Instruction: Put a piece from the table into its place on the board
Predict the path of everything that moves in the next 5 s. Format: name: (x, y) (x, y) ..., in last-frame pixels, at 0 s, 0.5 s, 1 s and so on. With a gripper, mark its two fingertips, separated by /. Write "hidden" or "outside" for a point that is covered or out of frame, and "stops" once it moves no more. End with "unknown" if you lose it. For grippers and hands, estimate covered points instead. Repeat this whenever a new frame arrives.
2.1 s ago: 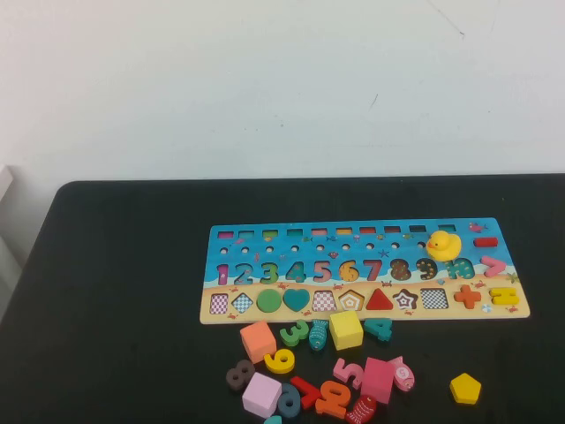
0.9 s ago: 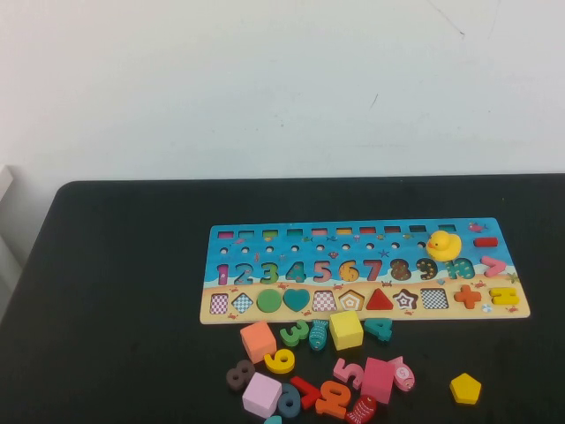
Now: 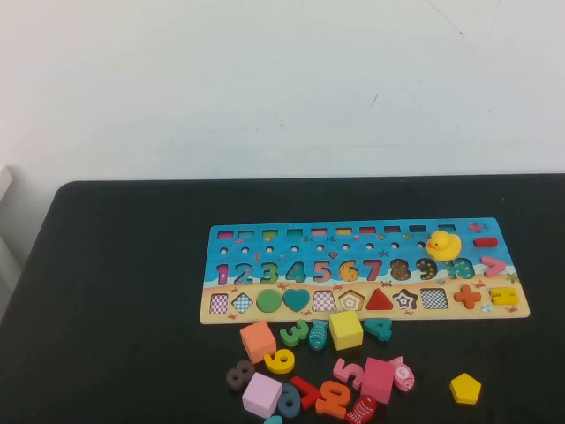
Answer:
yellow pentagon piece: (465, 389) (465, 389) (465, 389) (465, 389) (465, 389) (465, 389) (453, 343) (440, 297) (402, 279) (358, 282) (356, 295)
robot's right gripper: outside outside outside (453, 397)/(499, 389) (443, 387)/(491, 382) (442, 388)/(490, 384) (449, 386)/(480, 384) (436, 315)/(466, 309) (382, 279)/(409, 273) (346, 288)/(371, 282) (343, 293)/(367, 287)

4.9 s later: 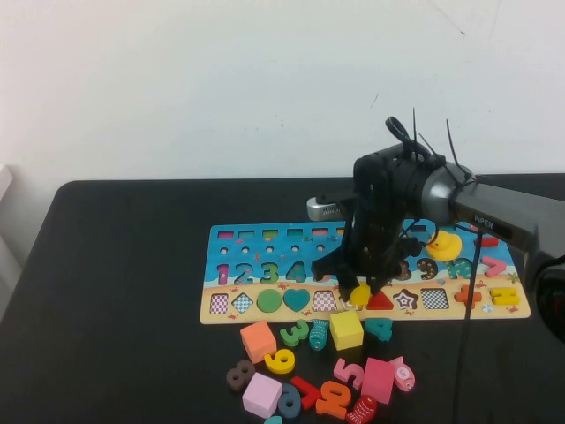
yellow pentagon piece: (358, 294) (344, 298) (351, 298) (355, 300) stops
robot's right gripper: (345, 295)/(369, 289) (330, 297)/(355, 290) (337, 298)/(361, 291) (339, 301)/(370, 292) (333, 293)/(366, 283) (331, 206)/(333, 205) (295, 93)/(297, 92) (404, 106)/(406, 105) outside outside outside

